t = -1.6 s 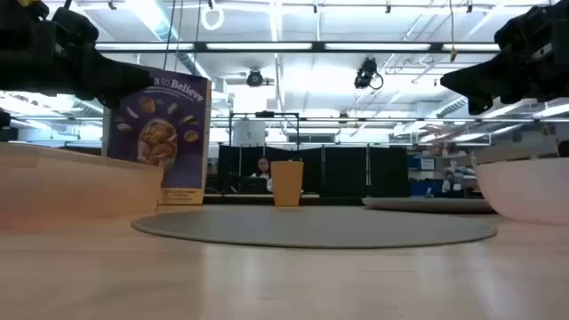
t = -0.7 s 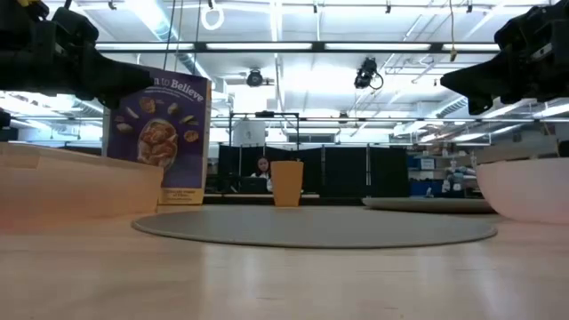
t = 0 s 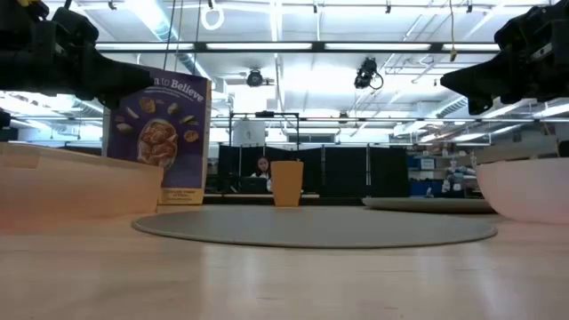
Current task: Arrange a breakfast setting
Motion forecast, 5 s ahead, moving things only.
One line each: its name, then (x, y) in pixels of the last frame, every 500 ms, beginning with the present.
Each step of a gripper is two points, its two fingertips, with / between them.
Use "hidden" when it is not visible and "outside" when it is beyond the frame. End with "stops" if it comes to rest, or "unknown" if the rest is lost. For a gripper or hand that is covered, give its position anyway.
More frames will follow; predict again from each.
pink bowl: (541, 190) (541, 190) (541, 190) (541, 190) (541, 190) (541, 190) (541, 190) (541, 190) (541, 191) (446, 139) (351, 87)
robot's right gripper: (441, 81)/(439, 83) (441, 81)/(439, 83) (441, 81)/(439, 83) (437, 73)/(436, 76) (421, 53)/(420, 56) (410, 37)/(410, 37) (492, 81)/(497, 83) (499, 163)/(519, 159) (504, 192)/(520, 190) (485, 134)/(487, 134) (353, 42)/(353, 42)

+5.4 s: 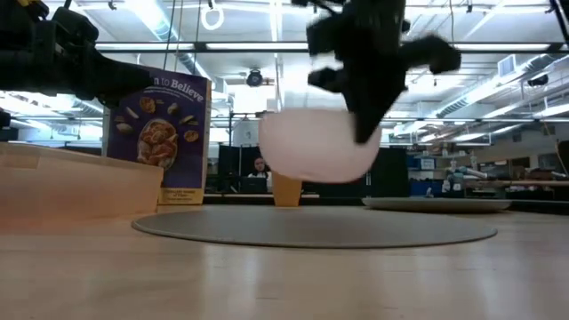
pink bowl: (320, 145) (323, 172) (325, 185) stops
gray plate: (437, 204) (437, 204) (437, 204) (437, 204) (437, 204) (437, 204) (436, 204) (407, 152) (378, 99) (349, 46) (289, 13)
robot's right gripper: (363, 145)/(362, 145) (369, 174)/(366, 174) (384, 151)/(369, 151) (399, 72)/(398, 74) (423, 141)/(422, 140) (430, 203)/(429, 198) (424, 213)/(424, 210) (425, 191)/(425, 191) (395, 90)/(395, 90) outside outside

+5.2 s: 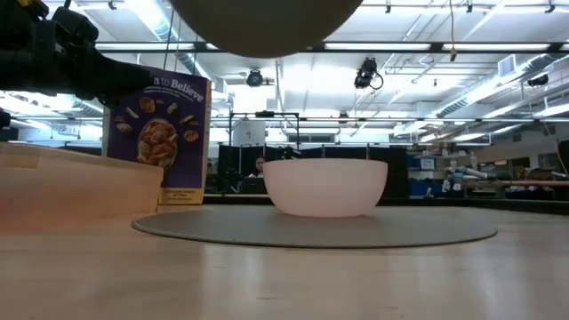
gray plate: (265, 0) (244, 11) (207, 75) (184, 133) (165, 185) (149, 228) stops
robot's right gripper: outside outside outside (291, 86)/(289, 86) (275, 153)/(262, 152) (338, 6)/(326, 21) (435, 22)/(428, 37) outside stops

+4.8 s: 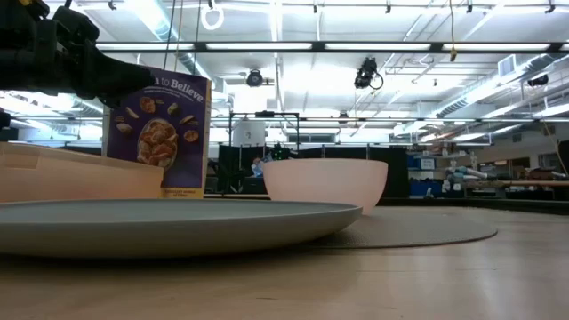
bagel half: hidden hidden hidden hidden (188, 36) (182, 79) (170, 151) (161, 208) stops
robot's right gripper: outside outside outside outside outside (207, 114)/(213, 122) (206, 144)/(220, 161) (202, 121)/(226, 150) outside (294, 22)/(299, 36) (276, 108)/(280, 111)

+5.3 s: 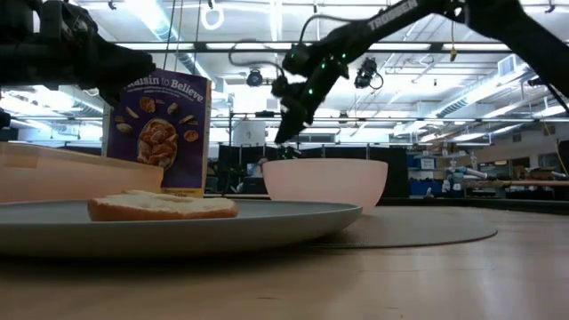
gray plate: (149, 228) (149, 228) (149, 228) (149, 228) (148, 228) (141, 229) (134, 231) (129, 232) stops
bagel half: (163, 209) (163, 209) (163, 209) (163, 209) (162, 209) (156, 210) (150, 211) (146, 212) stops
orange cup: hidden hidden hidden hidden (310, 135) (329, 145) (349, 155) (364, 165) (363, 171) (363, 177) (362, 182)
robot's left gripper: (157, 66)/(153, 60) (158, 68)/(155, 61) (158, 69)/(155, 61) (158, 70)/(155, 59) (157, 63)/(154, 51) (157, 62)/(154, 49) (155, 47)/(151, 34) (156, 55)/(152, 42) (157, 61)/(154, 48) stops
robot's right gripper: (275, 141)/(278, 142) (282, 159)/(284, 159) (281, 167)/(282, 167) (280, 164)/(280, 164) (310, 103)/(310, 103) (359, 129)/(359, 129) (353, 127)/(353, 127) (365, 151)/(365, 151) (355, 155)/(355, 155) (360, 163)/(360, 163) (356, 163)/(356, 162)

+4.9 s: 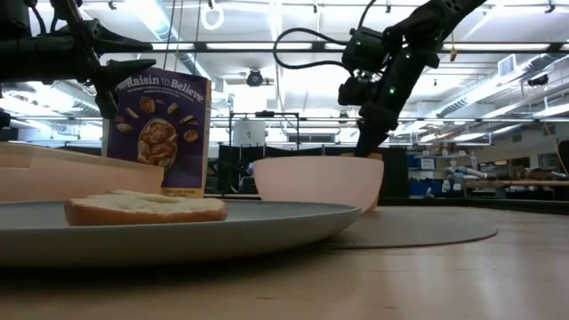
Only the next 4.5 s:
robot's left gripper: (157, 61)/(154, 48) (157, 62)/(154, 49) (158, 66)/(155, 54) (161, 28)/(159, 18) outside (89, 122)/(80, 118) (109, 175)/(96, 174) (92, 194)/(75, 195) (85, 194)/(78, 194) (99, 145)/(97, 145)
robot's right gripper: (355, 163)/(355, 162) (356, 159)/(357, 158) (316, 95)/(317, 100) (334, 80)/(333, 88) outside/(333, 6) outside outside outside stops

